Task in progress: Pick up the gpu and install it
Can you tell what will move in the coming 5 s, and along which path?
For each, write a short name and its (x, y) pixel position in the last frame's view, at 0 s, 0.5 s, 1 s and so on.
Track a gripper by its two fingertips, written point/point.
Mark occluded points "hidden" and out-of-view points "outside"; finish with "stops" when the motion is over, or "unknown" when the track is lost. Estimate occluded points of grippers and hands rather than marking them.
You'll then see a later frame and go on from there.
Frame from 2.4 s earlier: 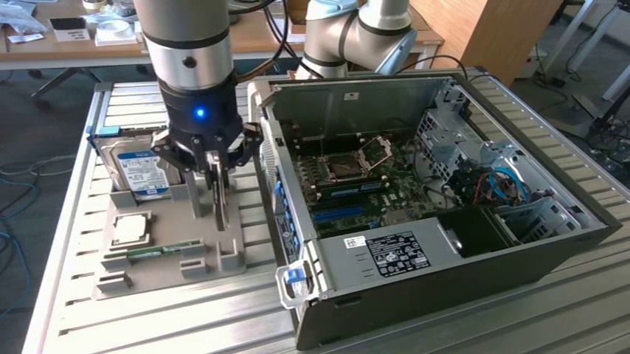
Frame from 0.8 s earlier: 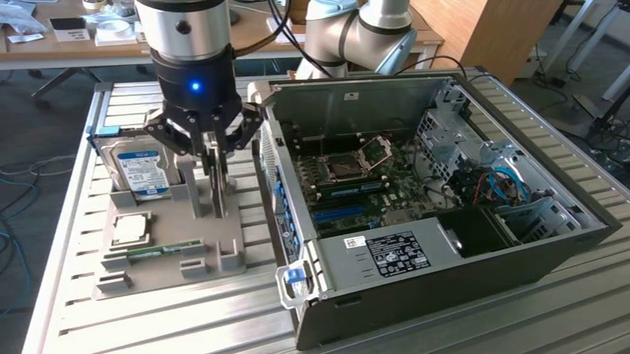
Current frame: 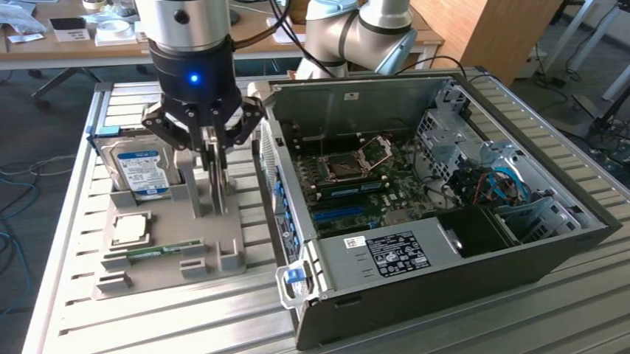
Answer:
graphics card: (216, 175) (215, 172) (214, 169) (214, 165) (214, 164) (214, 163) (213, 161) (213, 156) (212, 151) (211, 146) (211, 142)
gripper: (223, 167)/(210, 168) (222, 163)/(209, 164) (222, 160)/(208, 162) (221, 157)/(208, 158) (221, 156)/(208, 158) (221, 156)/(208, 157) (221, 154)/(207, 155) (220, 149)/(206, 151) (219, 144)/(205, 145) (218, 138)/(204, 139) (218, 134)/(204, 136)

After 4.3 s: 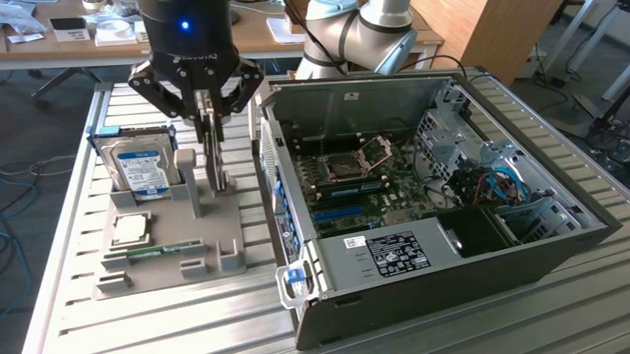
graphics card: (212, 148) (211, 143) (211, 142) (211, 141) (210, 137) (209, 132) (209, 128) (209, 128) (208, 127) (208, 125) (207, 119)
gripper: (219, 140)/(205, 141) (218, 135)/(204, 136) (218, 134)/(204, 135) (218, 134)/(204, 135) (217, 132)/(203, 133) (216, 125)/(202, 126) (216, 122)/(201, 123) (216, 122)/(201, 123) (216, 122)/(201, 123) (216, 120)/(201, 121) (215, 114)/(200, 115)

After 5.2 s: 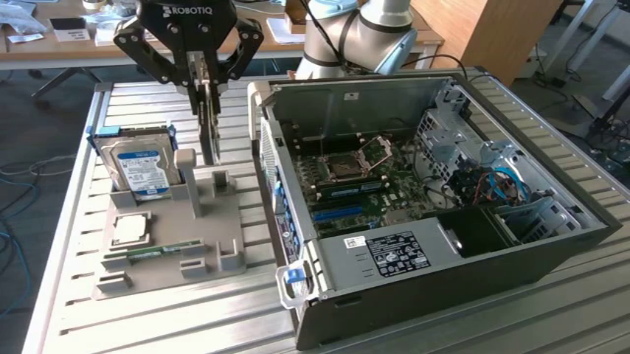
graphics card: (207, 116) (208, 116) (208, 116) (212, 116) (218, 115) (224, 114) (230, 113) (236, 113) (242, 112) (249, 111) (256, 111)
gripper: (215, 113)/(200, 114) (215, 113)/(200, 114) (215, 113)/(200, 114) (218, 113)/(203, 114) (223, 112)/(208, 113) (229, 112)/(215, 113) (236, 111)/(222, 112) (242, 110)/(227, 111) (247, 110)/(233, 111) (253, 109)/(239, 110) (260, 108)/(245, 109)

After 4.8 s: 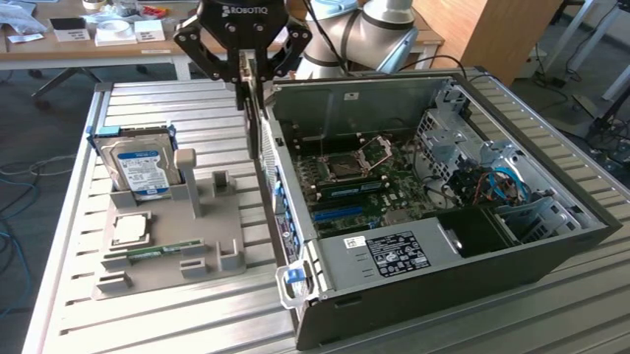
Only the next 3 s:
graphics card: (253, 111) (260, 110) (267, 110) (275, 109) (282, 109) (290, 109) (298, 108)
gripper: (257, 108)/(243, 109) (264, 108)/(250, 109) (270, 107)/(256, 108) (277, 106)/(263, 107) (285, 105)/(271, 106) (293, 105)/(279, 106) (299, 104)/(286, 105)

